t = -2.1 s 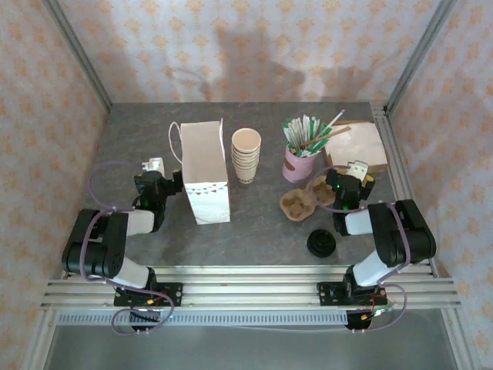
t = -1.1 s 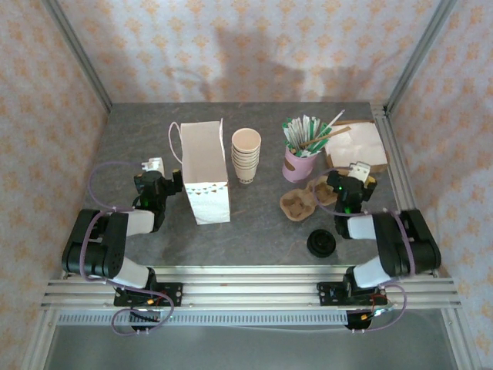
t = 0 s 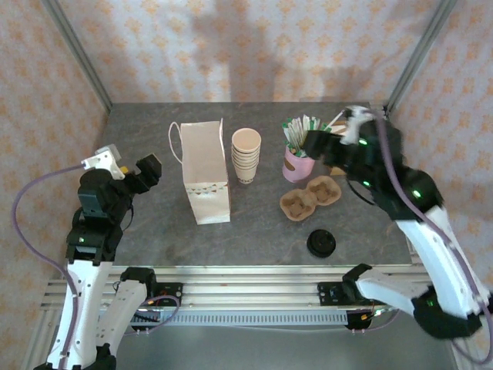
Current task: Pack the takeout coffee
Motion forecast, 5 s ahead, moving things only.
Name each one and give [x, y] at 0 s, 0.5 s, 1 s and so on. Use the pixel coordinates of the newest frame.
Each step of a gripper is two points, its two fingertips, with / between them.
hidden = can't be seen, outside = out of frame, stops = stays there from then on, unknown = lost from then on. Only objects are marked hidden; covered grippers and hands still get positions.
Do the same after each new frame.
black-sleeved paper cup: [246, 147] [246, 147] [246, 147] [246, 147] [245, 147] [245, 147] [245, 145] [244, 139] [247, 151] [251, 164] [259, 200]
robot's left gripper: [126, 167]/[152, 156] [136, 174]/[160, 165] [142, 174]/[162, 167] [142, 174]/[162, 167] [143, 174]/[162, 167] [143, 174]/[162, 167] [143, 174]/[162, 168] [144, 175]/[163, 168] [144, 175]/[163, 168] [145, 176]/[165, 169] [156, 193]/[174, 190]
robot's right gripper: [307, 135]/[329, 139] [259, 138]/[274, 139] [255, 135]/[266, 136] [255, 135]/[265, 137] [255, 135]/[262, 137] [256, 137]/[260, 138] [257, 138]/[258, 138] [258, 133]/[258, 133] [261, 120]/[262, 120] [269, 146]/[269, 146] [281, 210]/[281, 210]

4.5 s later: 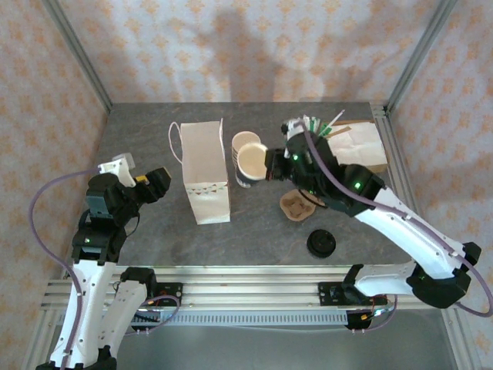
black-sleeved paper cup: [251, 165] [260, 203] [265, 225] stops
robot's left gripper: [146, 176]/[165, 170] [157, 194]/[175, 192] [162, 203]/[179, 199] [160, 203]/[177, 198] stops
robot's right gripper: [269, 153]/[269, 153] [280, 211]/[280, 211] [277, 213]/[277, 212] [275, 215]/[280, 214] [283, 206]/[301, 207] [316, 224]/[339, 235] [313, 234]/[335, 245] [312, 234]/[333, 244] [312, 232]/[336, 243] [313, 234]/[335, 243] [310, 231]/[329, 241]

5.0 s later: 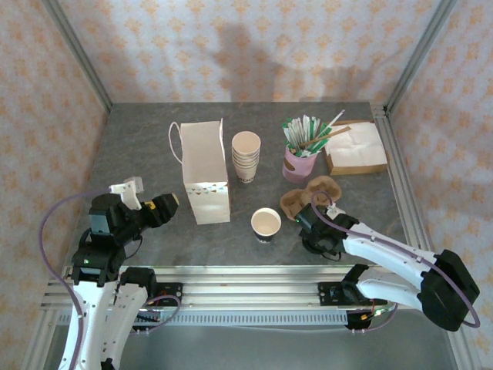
black plastic lid: [316, 240] [315, 240] [314, 240] [313, 240] [313, 240] [313, 238] [311, 236] [309, 234] [308, 231] [315, 233] [313, 230]
black plastic lid: [316, 241] [315, 241] [314, 241] [313, 240] [313, 240] [313, 239] [311, 236] [308, 235] [307, 232] [313, 233] [310, 230]
robot's left gripper: [159, 202]/[175, 197] [159, 202]/[175, 197] [159, 202]/[175, 197] [159, 202]/[175, 197] [159, 202]/[175, 197] [159, 202]/[175, 197] [159, 202]/[175, 197] [160, 200]/[171, 196] [177, 195]/[182, 194] [265, 217]/[273, 220] [286, 232]/[293, 233]
robot's right gripper: [310, 231]/[329, 241] [307, 229]/[326, 240] [308, 228]/[329, 240] [308, 230]/[327, 241] [307, 231]/[326, 241] [310, 231]/[326, 240] [311, 223]/[327, 231] [304, 227]/[314, 239] [310, 223]/[322, 234] [317, 224]/[331, 234] [317, 223]/[328, 235]

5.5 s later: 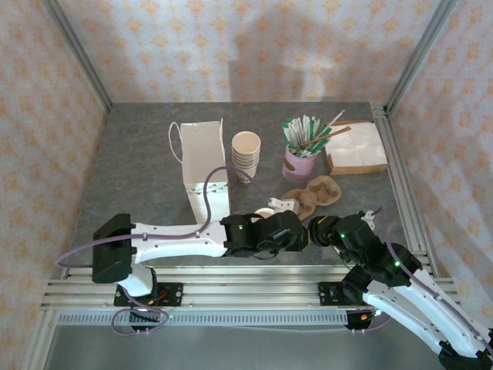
black plastic lid: [318, 231] [320, 231] [323, 231] [326, 227] [303, 212] [278, 214] [267, 219] [264, 220] stops
black plastic lid: [316, 231] [318, 232] [313, 240] stops
robot's left gripper: [301, 235]/[306, 235] [304, 232]/[311, 231] [304, 228]/[311, 227] [301, 212]/[307, 211] [249, 215]/[255, 216] [228, 231]/[235, 231] [231, 236]/[239, 234] stops
robot's right gripper: [324, 224]/[334, 237] [325, 224]/[335, 238] [327, 225]/[335, 238] [328, 221]/[340, 233] [301, 203]/[319, 205] [270, 214]/[287, 210] [261, 219]/[278, 214] stops

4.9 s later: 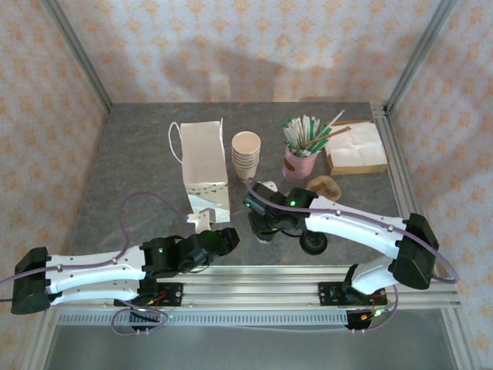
black plastic lid: [263, 220] [263, 221] [266, 221] [271, 222] [270, 221] [267, 221] [265, 221] [262, 220] [260, 220] [256, 219] [253, 220]
robot's left gripper: [229, 236]/[238, 233] [229, 237]/[238, 234] [229, 237]/[238, 234] [229, 237]/[238, 234] [229, 238]/[239, 234] [229, 238]/[238, 235] [228, 239]/[237, 235] [237, 241]/[245, 236] [241, 242]/[246, 236] [236, 241]/[241, 234] [228, 241]/[233, 235]
robot's right gripper: [257, 221]/[276, 216] [259, 221]/[277, 215] [261, 222]/[280, 216] [267, 223]/[286, 219] [265, 220]/[284, 217] [262, 223]/[280, 222] [258, 222]/[276, 222] [256, 220]/[275, 221] [251, 217]/[269, 221] [243, 216]/[264, 222] [240, 219]/[263, 223]

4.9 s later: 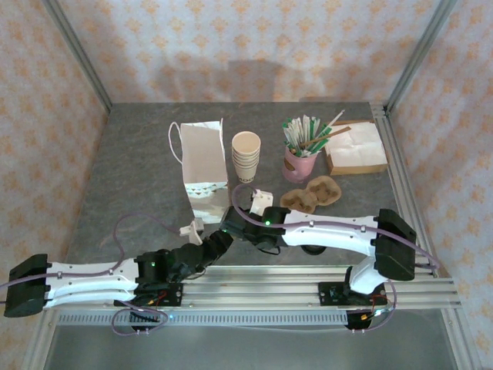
robot's left gripper: [228, 240]/[234, 234] [226, 242]/[232, 236] [223, 239]/[231, 233] [230, 237]/[237, 232] [233, 237]/[240, 231] [234, 237]/[241, 232] [236, 238]/[242, 233] [225, 238]/[232, 233] [222, 230]/[230, 224] [226, 229]/[234, 223] [228, 226]/[235, 220]
robot's right gripper: [240, 218]/[263, 223] [234, 215]/[261, 220] [244, 211]/[265, 216] [261, 217]/[281, 220] [256, 218]/[275, 220] [255, 218]/[273, 220] [253, 217]/[270, 219] [253, 216]/[269, 219] [247, 220]/[263, 226] [253, 216]/[268, 221] [254, 212]/[271, 213]

